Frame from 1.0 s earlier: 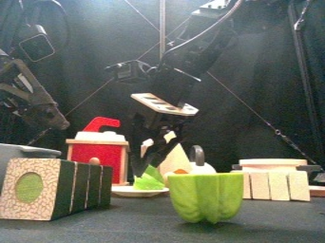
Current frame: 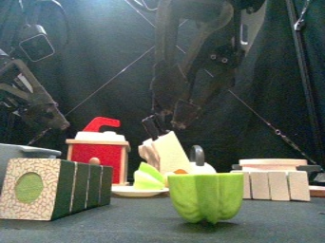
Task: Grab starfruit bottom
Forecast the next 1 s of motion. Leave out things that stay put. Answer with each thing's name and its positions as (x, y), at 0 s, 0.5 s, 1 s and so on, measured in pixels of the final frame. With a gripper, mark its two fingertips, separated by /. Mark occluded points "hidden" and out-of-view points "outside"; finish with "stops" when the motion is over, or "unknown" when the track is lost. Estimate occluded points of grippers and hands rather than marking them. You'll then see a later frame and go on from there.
right gripper: (162, 115)/(178, 127) (172, 156)/(190, 162) (178, 200)/(198, 193)

